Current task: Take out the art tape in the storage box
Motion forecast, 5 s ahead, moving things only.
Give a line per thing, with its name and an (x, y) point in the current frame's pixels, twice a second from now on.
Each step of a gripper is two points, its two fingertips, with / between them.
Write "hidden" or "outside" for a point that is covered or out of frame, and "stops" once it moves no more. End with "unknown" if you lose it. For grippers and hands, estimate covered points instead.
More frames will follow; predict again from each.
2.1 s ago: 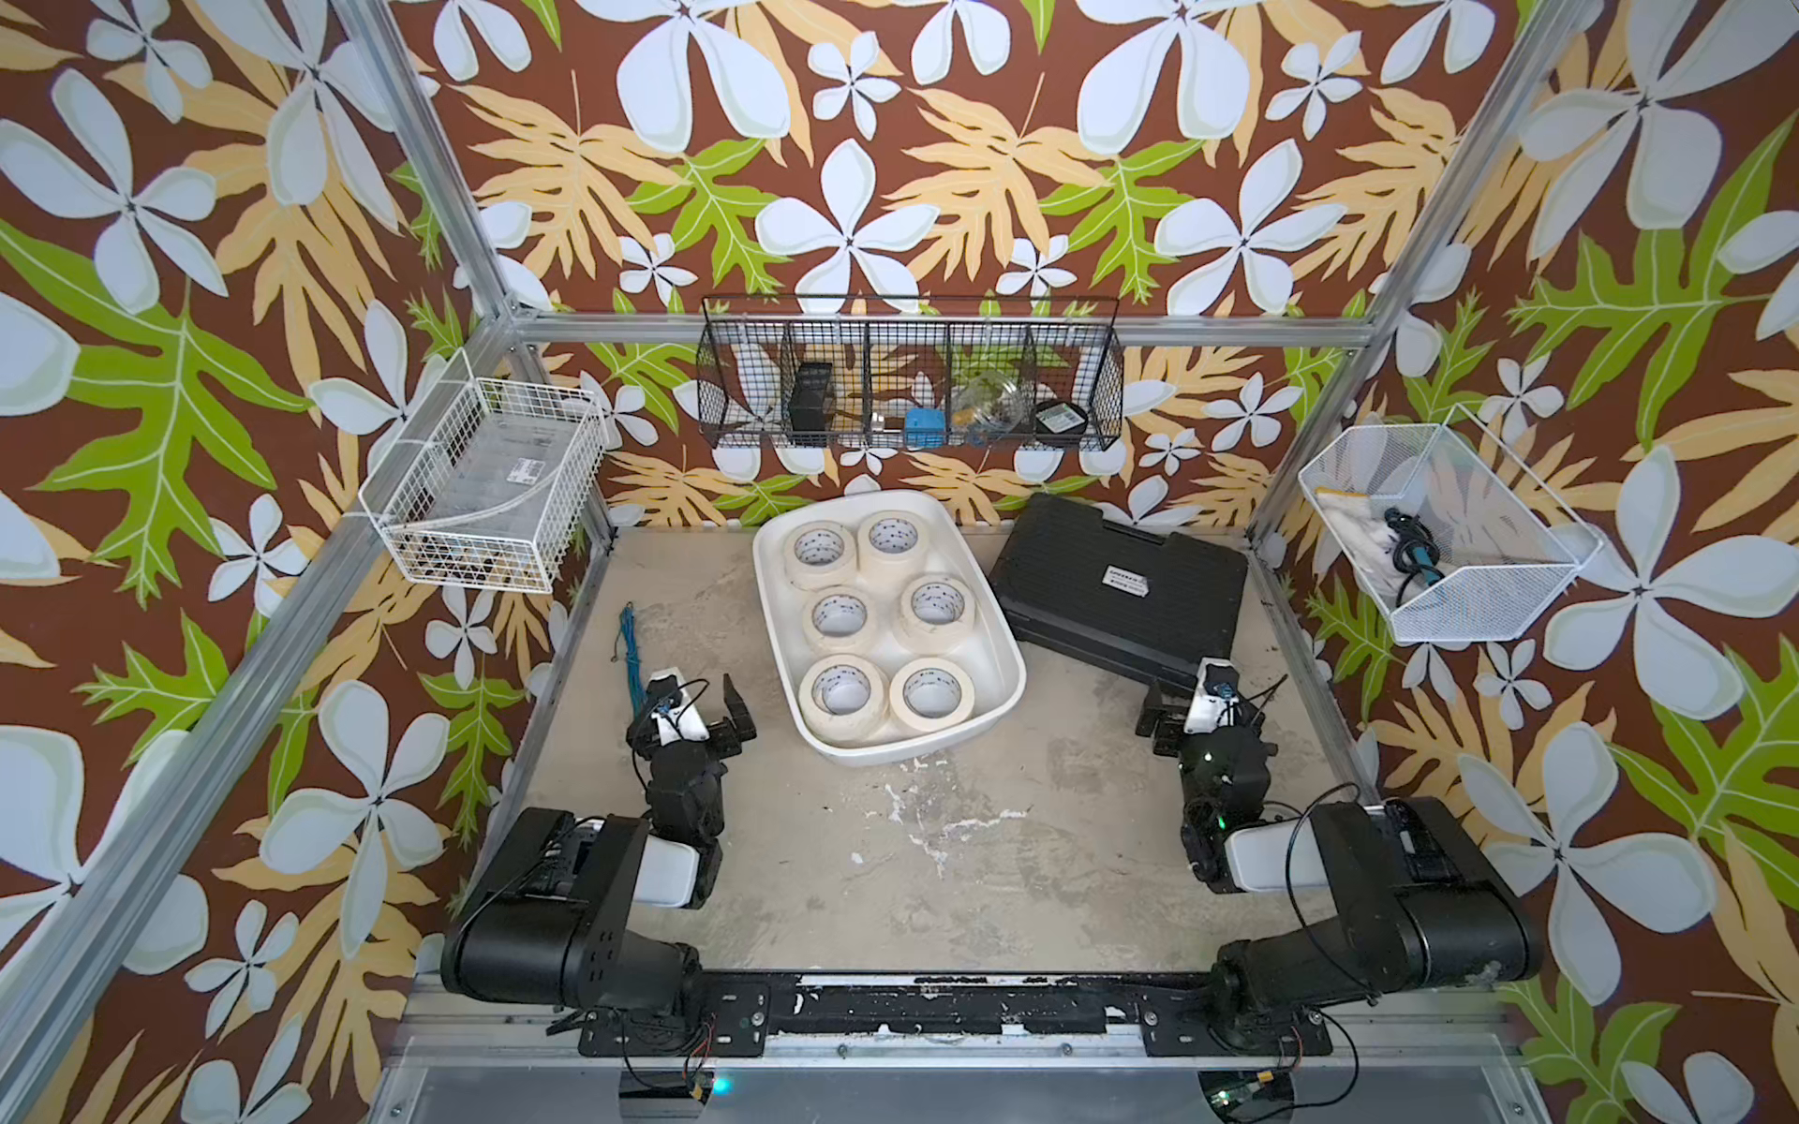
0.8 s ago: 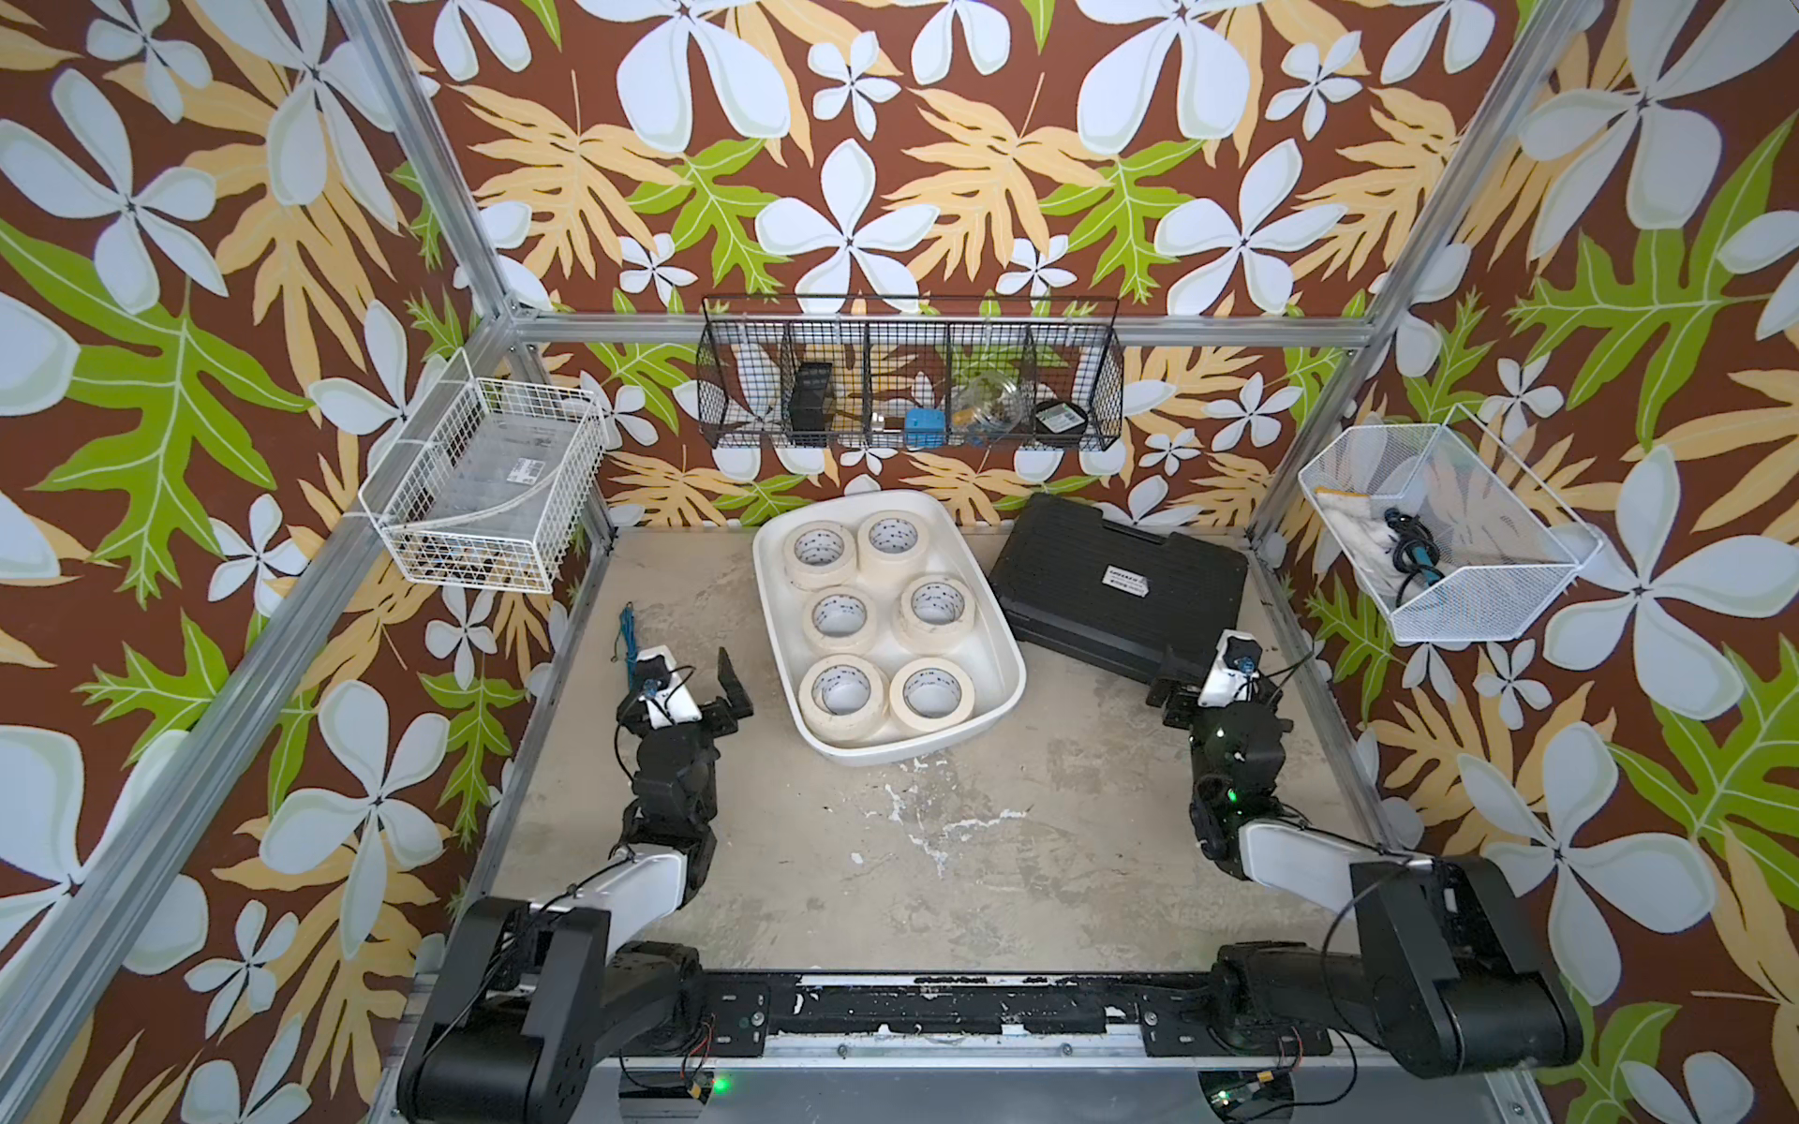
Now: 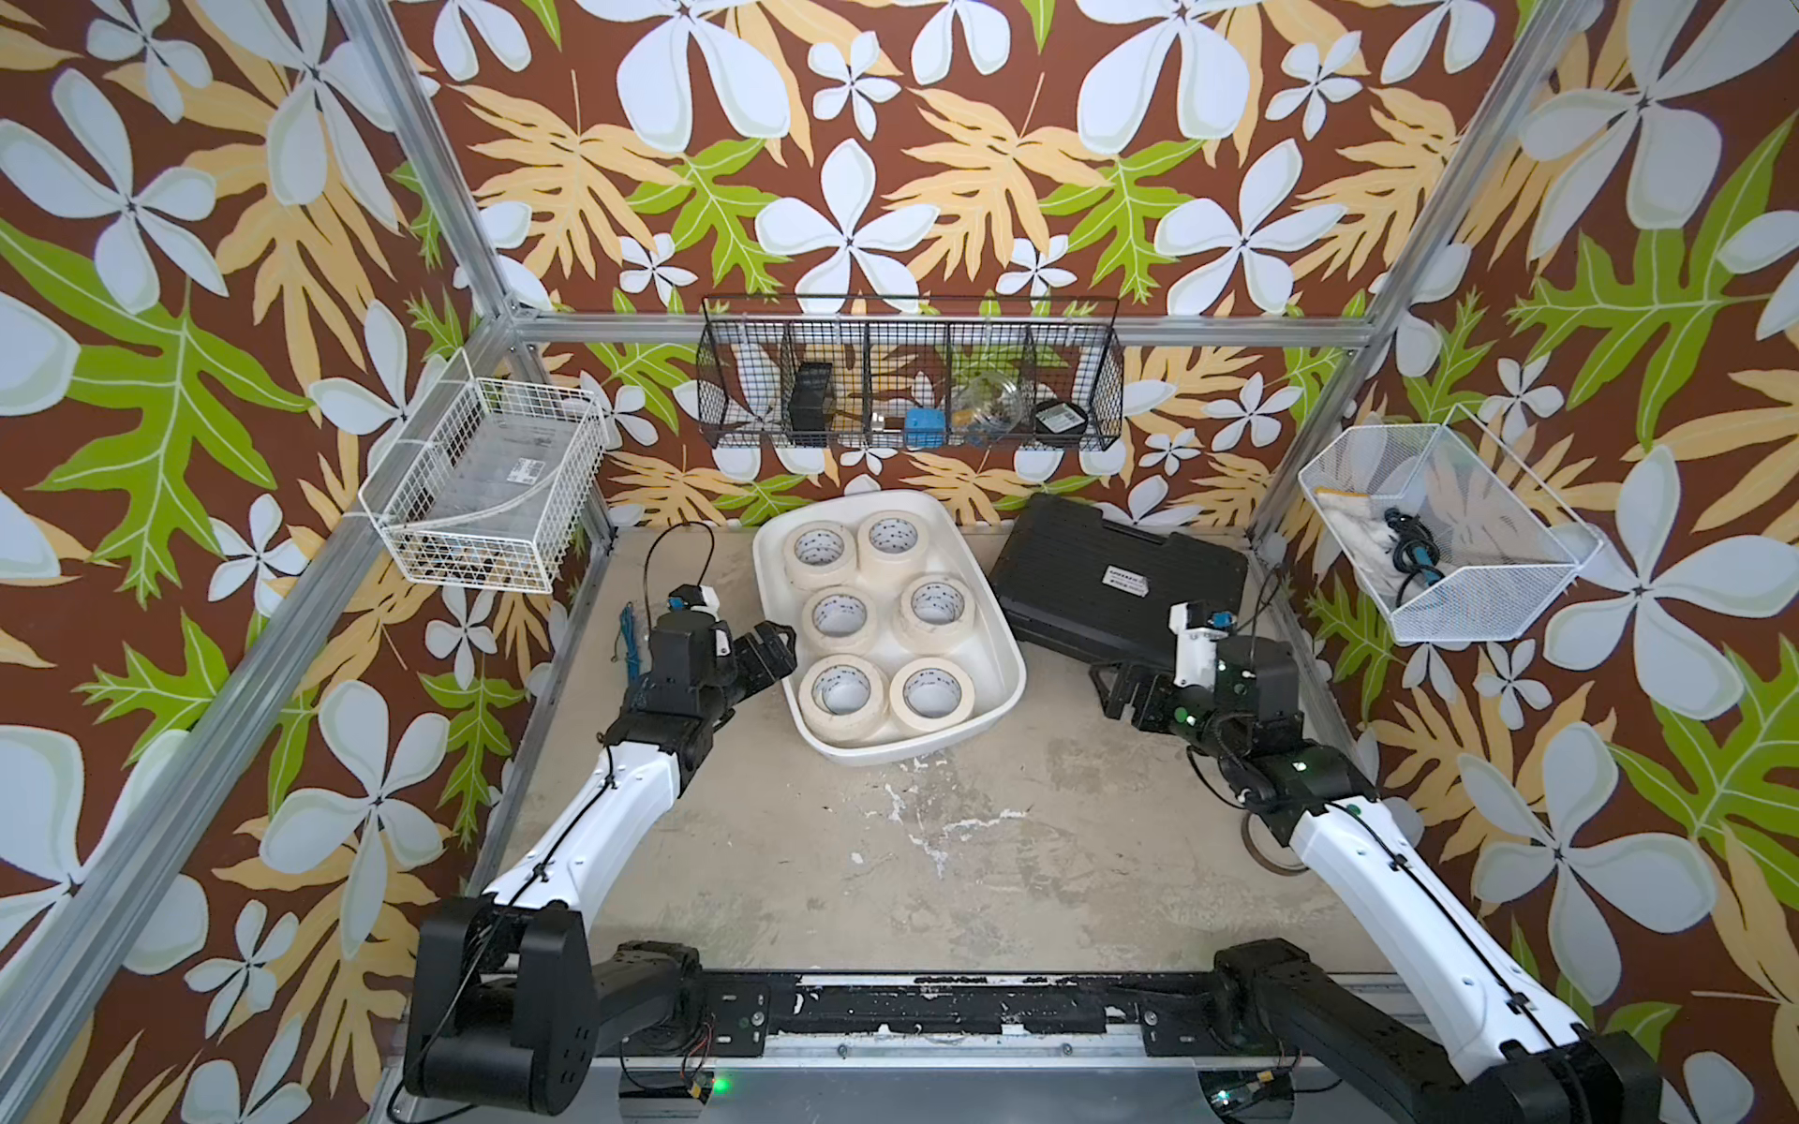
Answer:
white plastic storage box: (885, 627) (885, 627) (885, 629) (878, 658) (888, 677) stops
beige masking tape roll: (838, 618) (838, 618) (835, 618) (823, 646) (843, 660) (843, 660) (843, 660) (843, 660) (845, 658) (848, 651) (835, 602)
beige masking tape roll: (891, 540) (891, 540) (894, 542) (894, 568) (930, 590) stops
beige masking tape roll: (939, 607) (939, 607) (936, 610) (929, 645) (947, 672) stops
beige masking tape roll: (930, 694) (930, 694) (925, 697) (908, 739) (908, 767) stops
beige masking tape roll: (840, 694) (840, 694) (835, 694) (816, 729) stops
beige masking tape roll: (818, 551) (818, 551) (818, 551) (816, 574) (852, 584) stops
left gripper: (765, 624)/(793, 638) (796, 641)/(812, 666) (784, 672)/(796, 683) (770, 697)/(781, 706) (773, 702)/(784, 711) (776, 655)/(779, 691) (804, 641)/(812, 674) (804, 674)/(832, 666) (808, 672)/(832, 664) (814, 663)/(836, 654) (804, 615)/(824, 607)
right gripper: (1096, 669)/(1110, 708) (1046, 742)/(1071, 784) (1051, 745)/(1074, 790) (1044, 749)/(1069, 794) (1034, 750)/(1062, 795) (1034, 745)/(1062, 790) (1032, 745)/(1060, 790) (1026, 753)/(1054, 798) (1013, 751)/(1039, 796) (994, 741)/(1019, 786) (989, 735)/(1015, 779)

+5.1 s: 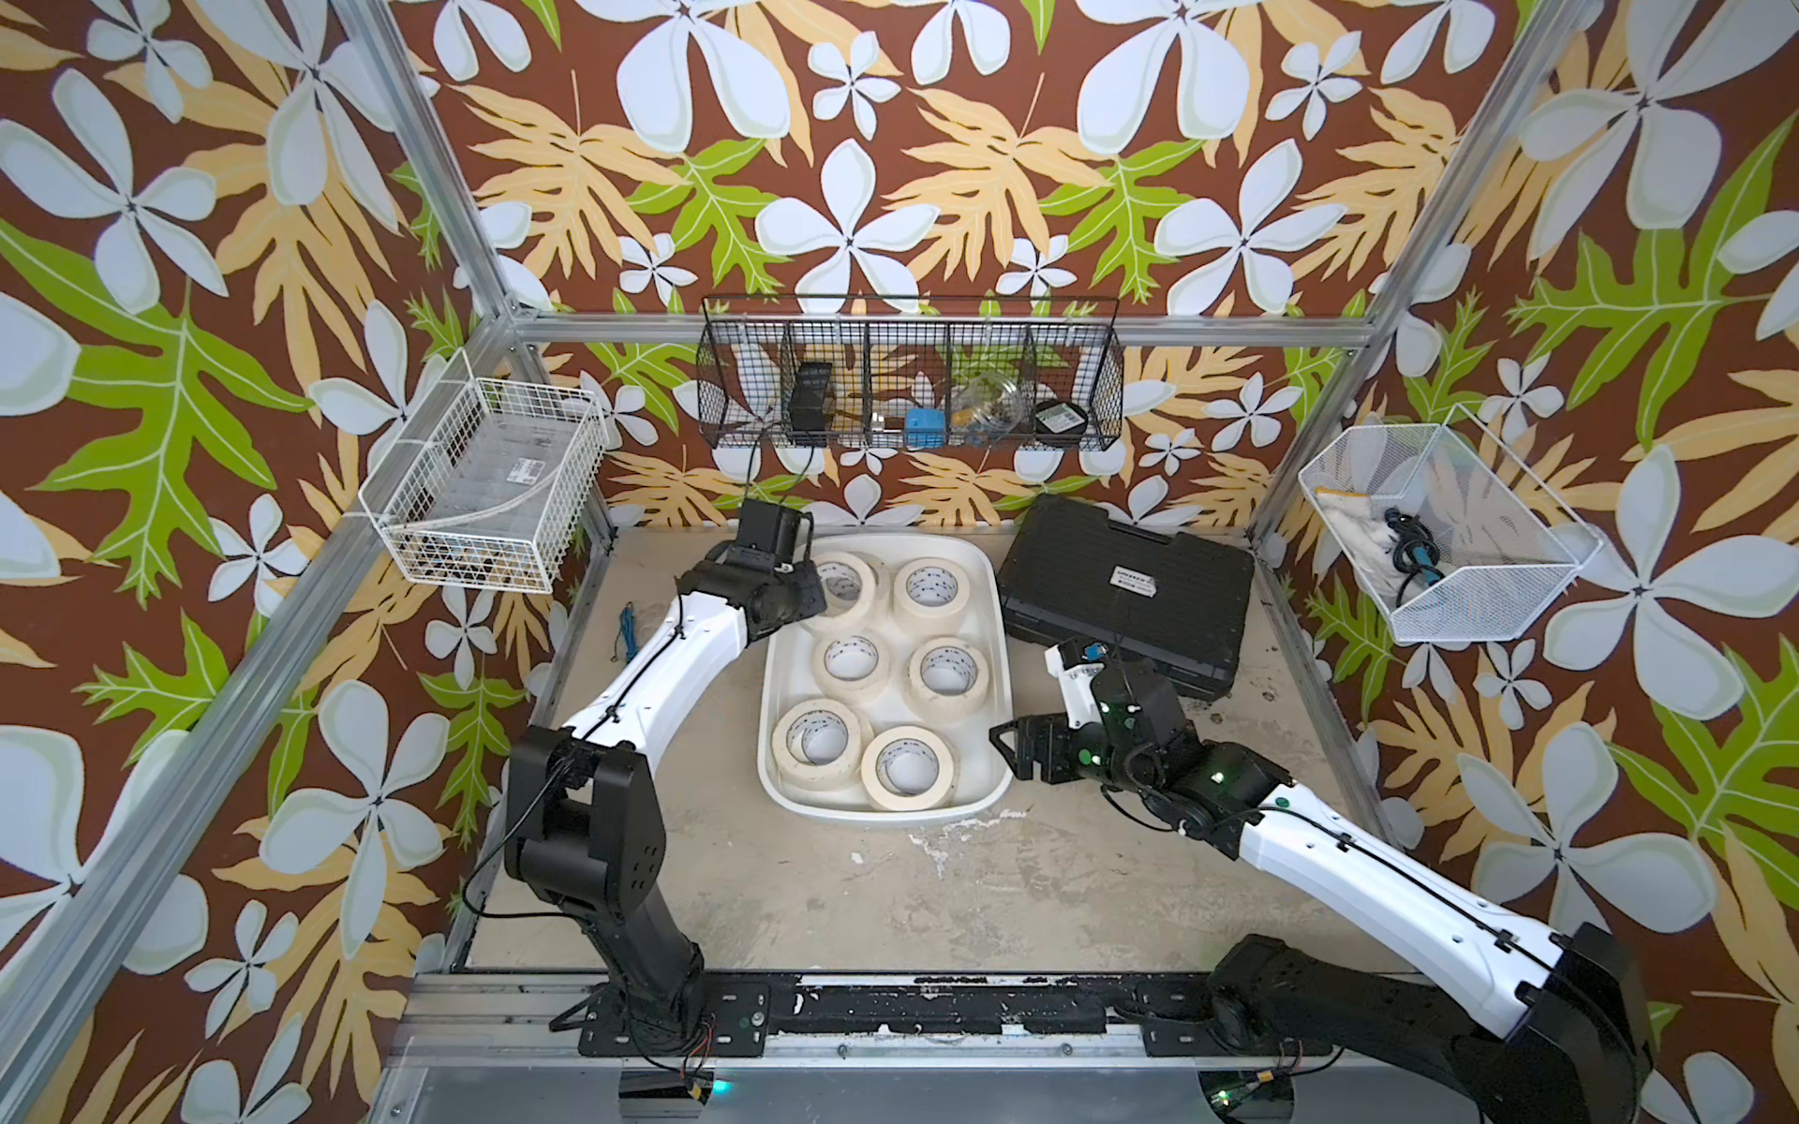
beige masking tape roll: (832, 590) (745, 587) (731, 613) (731, 621) (731, 621) (731, 619) (731, 618) (731, 618) (731, 618) (731, 618) hidden
left gripper: (801, 604)/(821, 596) (720, 599)/(742, 587) (708, 621)/(728, 607) (708, 629)/(728, 615) (701, 628)/(732, 609) (717, 647)/(744, 628) (732, 693)/(755, 669) (731, 705)/(754, 679) (729, 705)/(751, 680) (730, 696)/(752, 669) (786, 652)/(801, 619)
right gripper: (989, 733)/(1015, 778) (998, 745)/(1026, 790) (1003, 739)/(1032, 787) (992, 719)/(1020, 764) (982, 701)/(1009, 745) (955, 647)/(970, 686) (942, 593)/(952, 625) (937, 587)/(955, 613) (940, 592)/(958, 608) (953, 582)/(970, 596) (953, 600)/(970, 614)

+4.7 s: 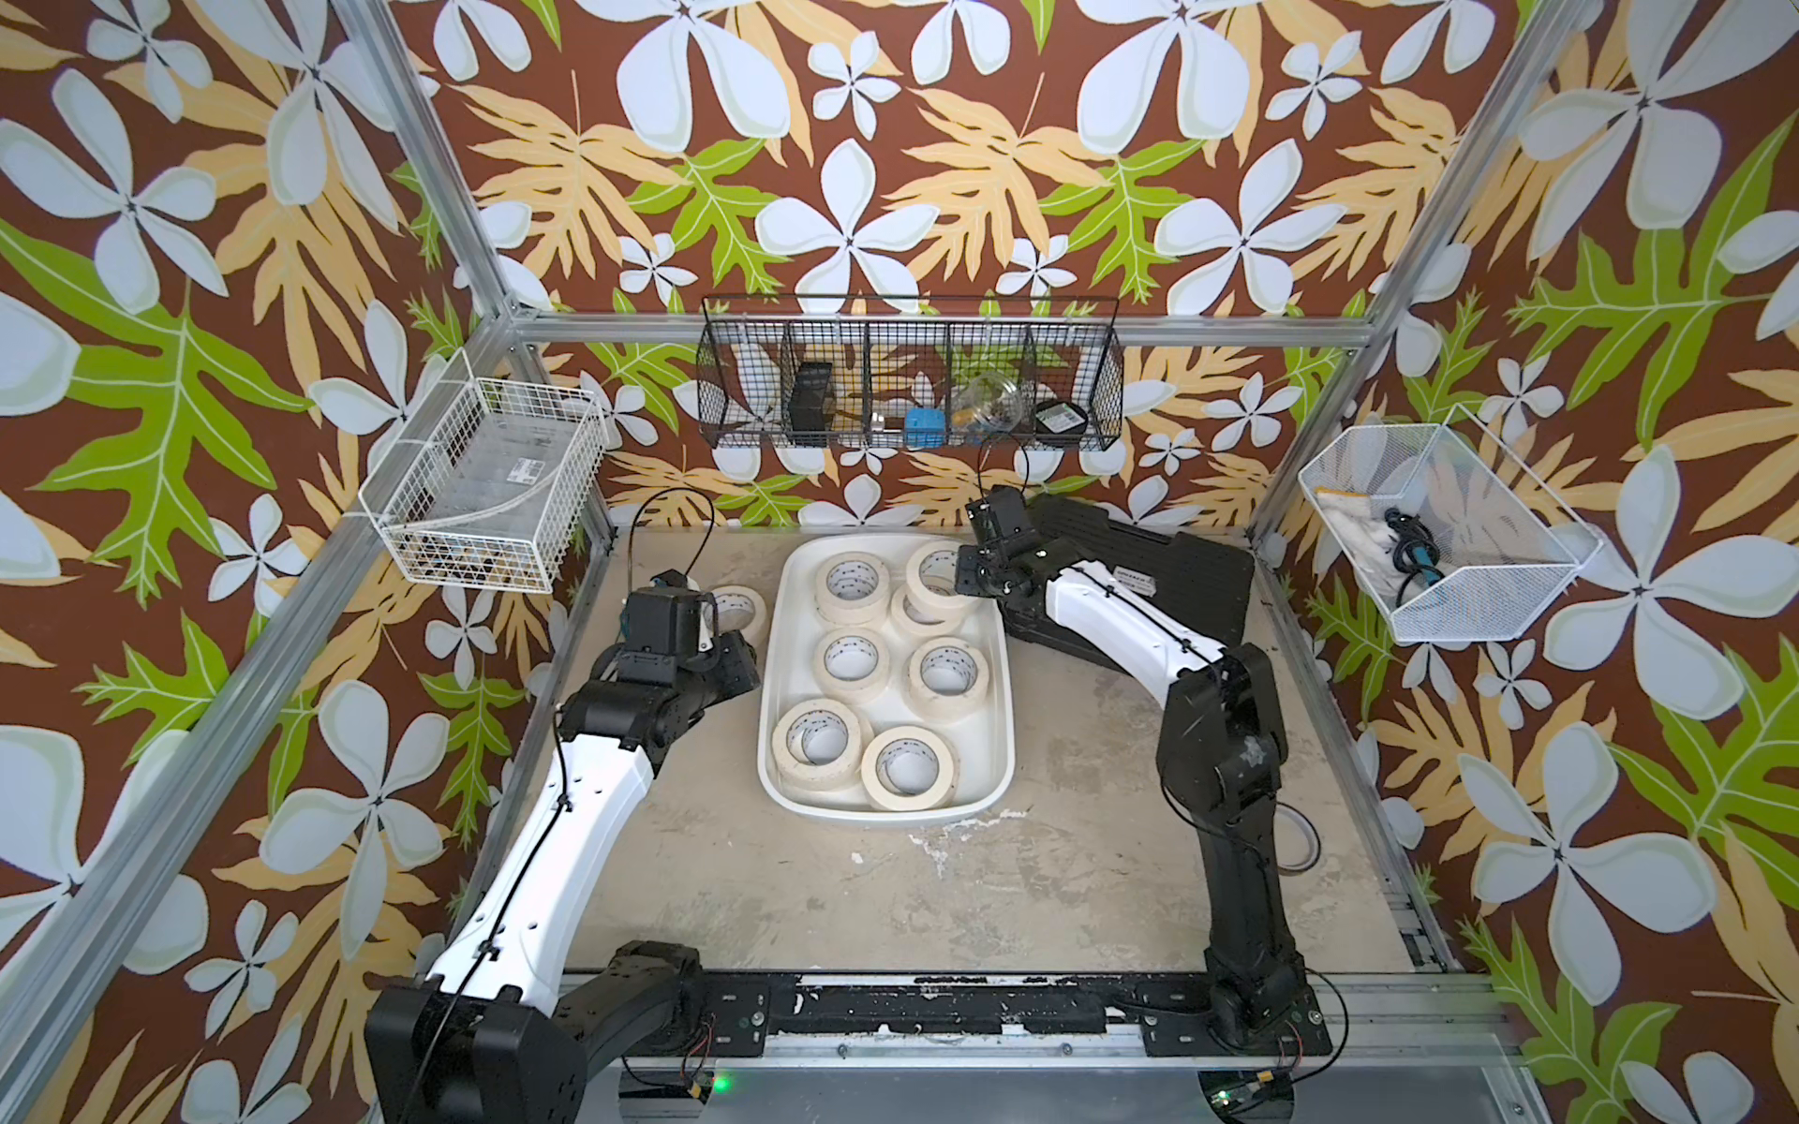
beige masking tape roll: (942, 579) (928, 615) (933, 643) (933, 643) (908, 623) (824, 622) (727, 647) (705, 684) (715, 688) stops
left gripper: (731, 691)/(753, 663) (824, 627)/(832, 590) (899, 643)/(916, 627) (899, 648)/(916, 635) (874, 632)/(894, 623) (792, 635)/(815, 625) (700, 664)/(723, 650) (682, 703)/(704, 689) (692, 705)/(712, 691) (699, 705)/(721, 689) (695, 712)/(729, 684)
right gripper: (959, 576)/(975, 590) (950, 615)/(967, 629) (953, 641)/(970, 655) (953, 637)/(968, 661) (956, 620)/(975, 660) (967, 624)/(991, 673) (979, 643)/(1004, 694) stops

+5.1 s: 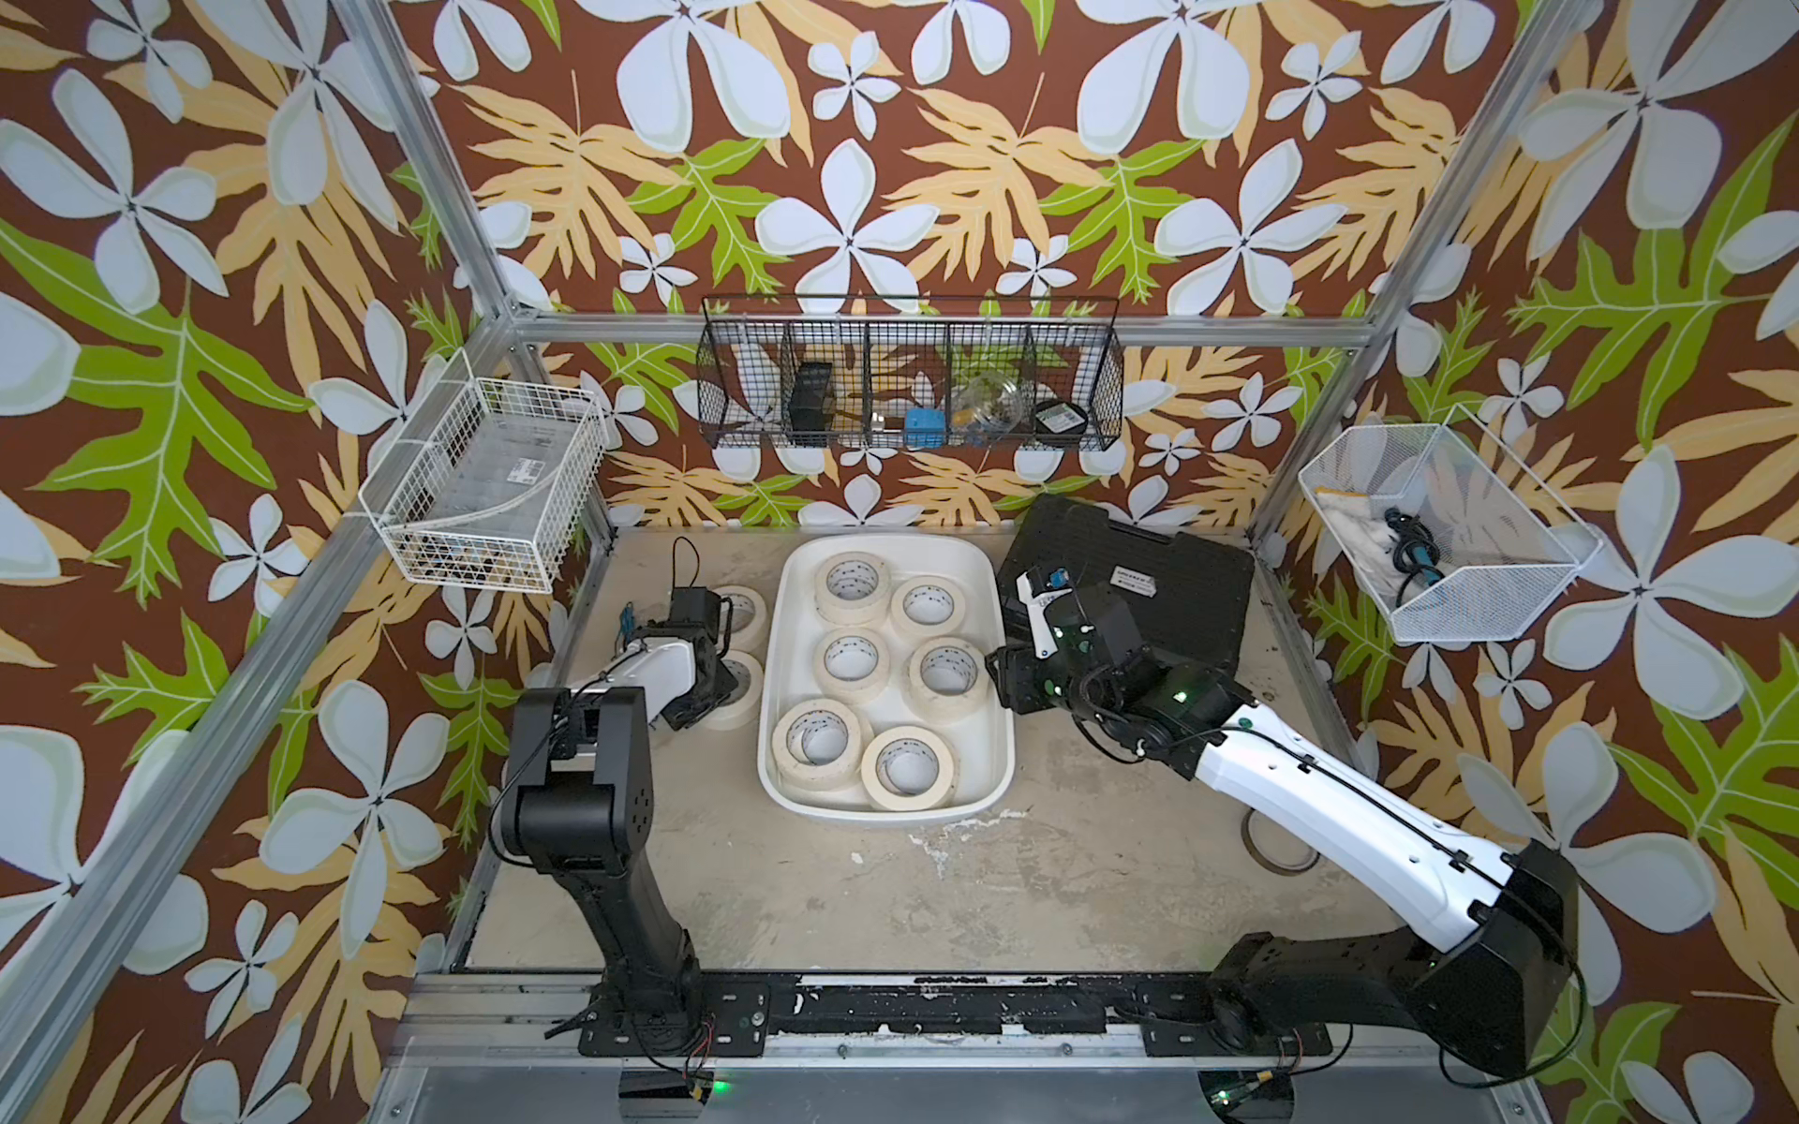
left gripper: (694, 714)/(731, 683) (692, 701)/(727, 676) (703, 692)/(729, 664) (718, 696)/(740, 666) (722, 694)/(745, 665) (723, 694)/(746, 663) (725, 694)/(748, 664) (726, 694)/(748, 666) (742, 692)/(763, 663) (811, 683)/(828, 647) (884, 701)/(896, 665)
right gripper: (987, 655)/(1012, 705) (976, 643)/(1000, 690) (952, 625)/(967, 666) (945, 641)/(962, 674) (958, 639)/(977, 670) (952, 631)/(969, 663) (937, 628)/(957, 661) (943, 636)/(961, 661) (951, 637)/(963, 654) (958, 630)/(969, 652) (959, 663)/(970, 687)

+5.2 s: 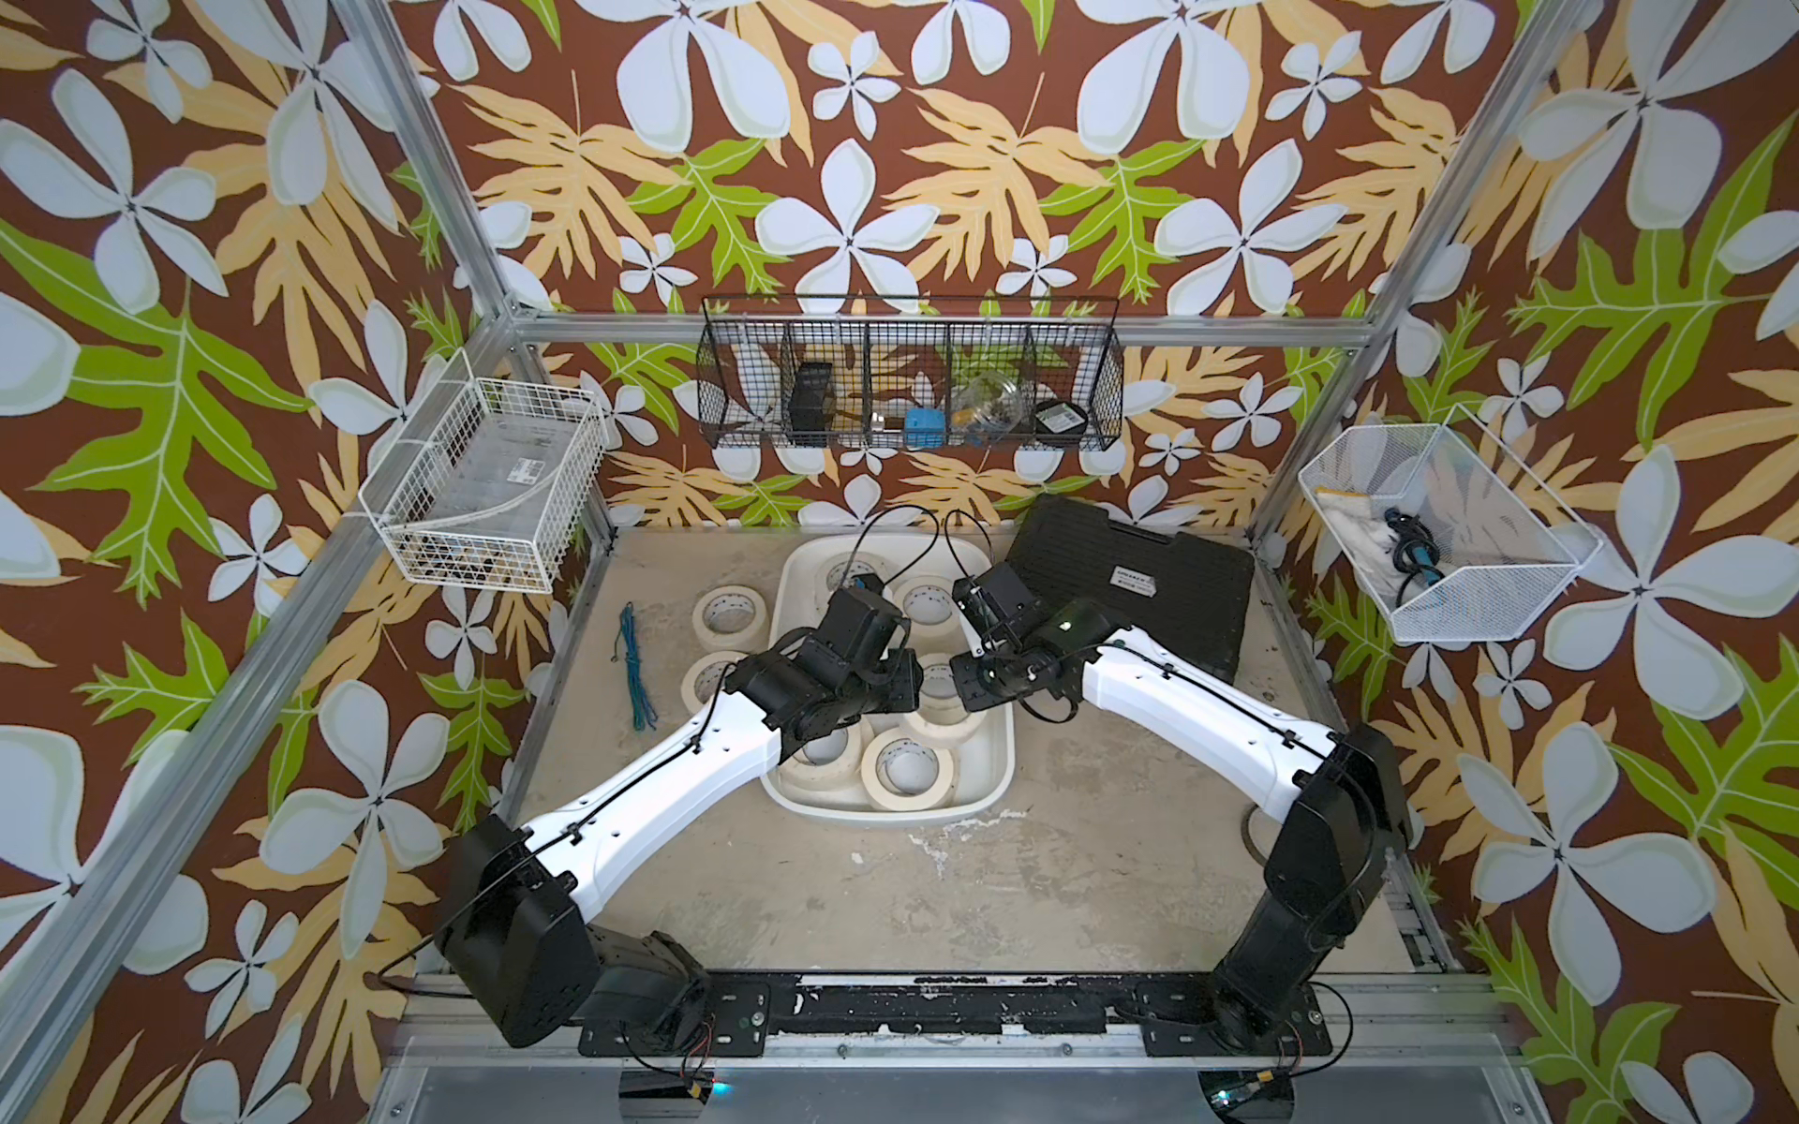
beige masking tape roll: (944, 697) (944, 702) (944, 701) (930, 686) (857, 652) (736, 682) (683, 750) (699, 785) stops
left gripper: (908, 708)/(919, 672) (916, 719)/(928, 691) (913, 715)/(930, 704) (902, 700)/(922, 689) (830, 672)/(850, 661) (713, 703)/(735, 691) (668, 774)/(688, 756) (682, 807)/(701, 788) (690, 808)/(711, 788) (681, 778)/(708, 756) (672, 748)/(705, 724)
right gripper: (959, 674)/(970, 700) (961, 679)/(973, 706) (958, 673)/(973, 713) (955, 660)/(976, 705) (970, 659)/(998, 706) (973, 667)/(998, 715) (971, 676)/(996, 721) (967, 680)/(992, 725) (962, 679)/(987, 724) (943, 654)/(965, 697) (924, 629)/(944, 670)

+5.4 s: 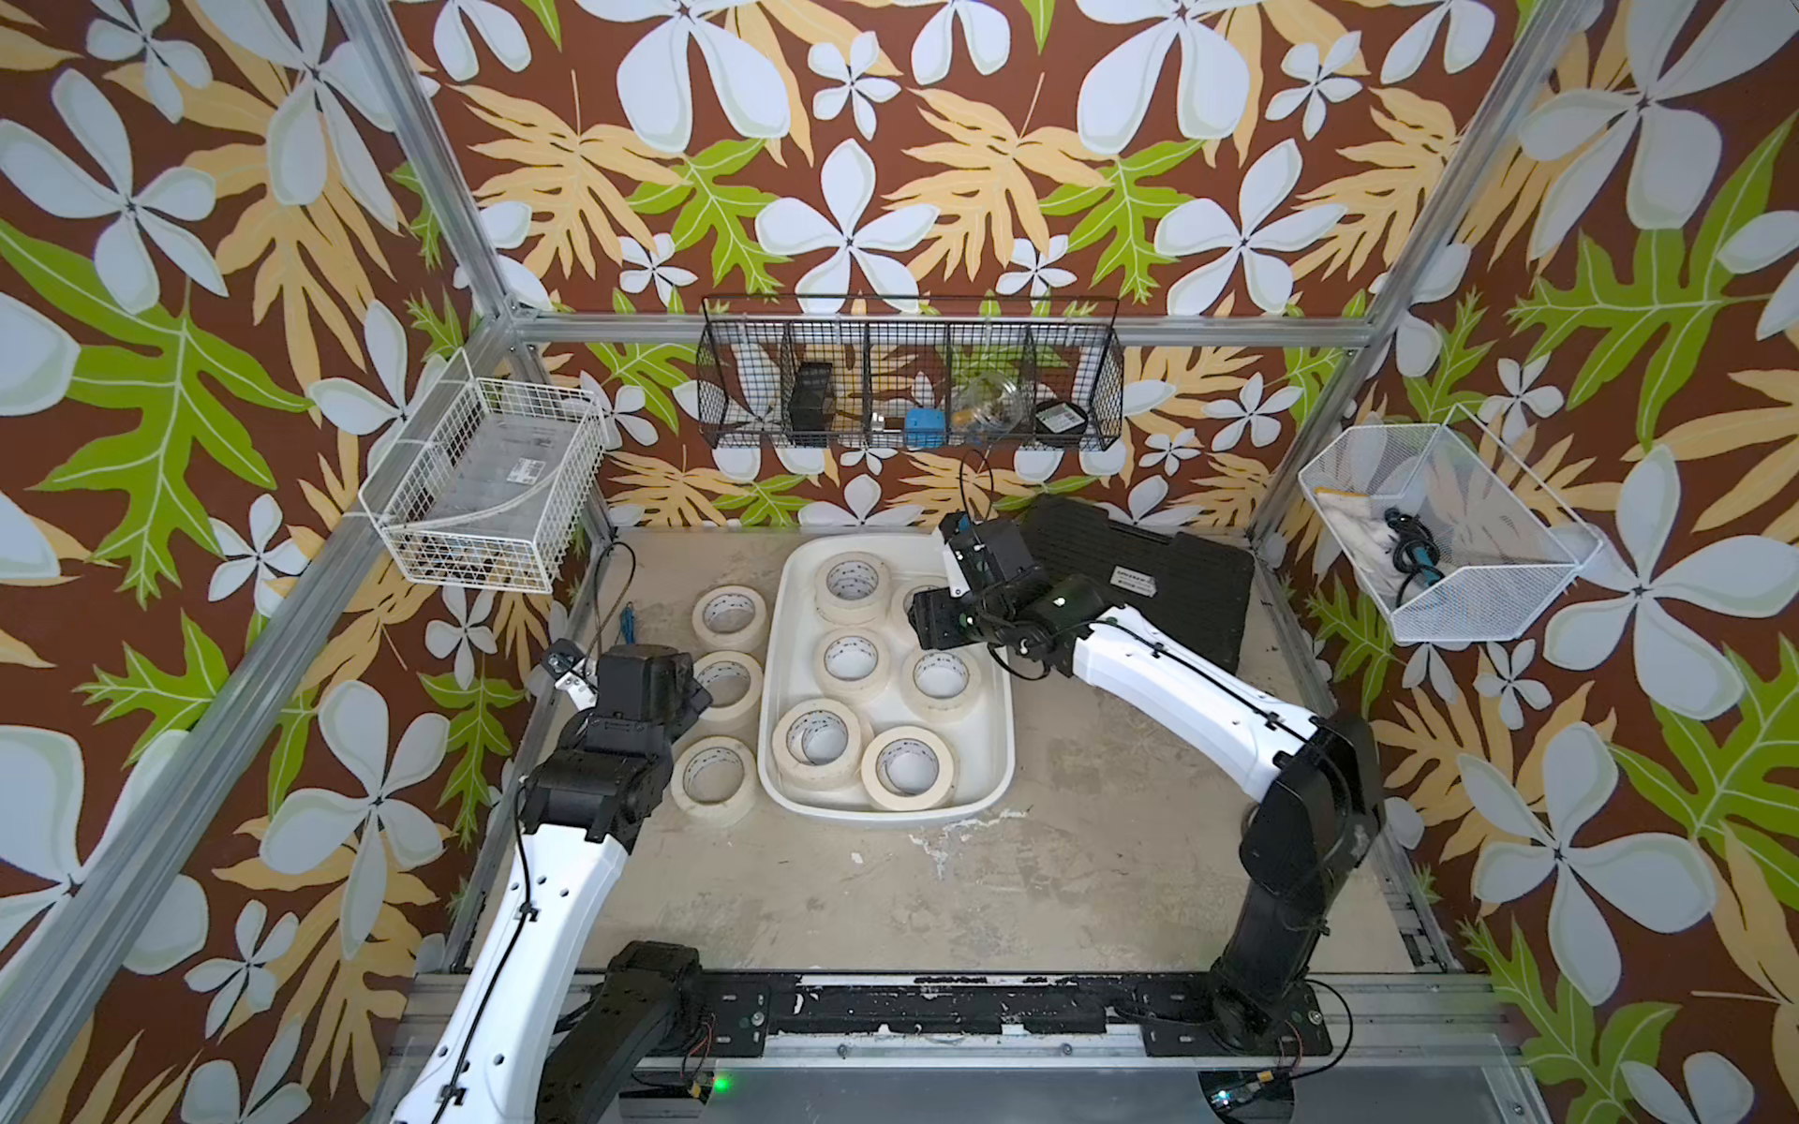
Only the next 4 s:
beige masking tape roll: (908, 767) (908, 767) (908, 767) (910, 765) (922, 756) (933, 739) stops
left gripper: (663, 722)/(703, 697) (694, 725)/(725, 693) (724, 728)/(747, 689) (749, 729)/(766, 684) (756, 719)/(770, 674) (849, 725)/(863, 677) (898, 751)/(904, 705) (905, 751)/(921, 728) (902, 745)/(919, 731)
right gripper: (908, 607)/(925, 646) (914, 658)/(931, 691) (920, 709)/(937, 737) (928, 748)/(945, 771) (944, 739)/(961, 762) (959, 725)/(975, 750) (961, 722)/(978, 747) (960, 717)/(976, 745) (953, 705)/(970, 745)

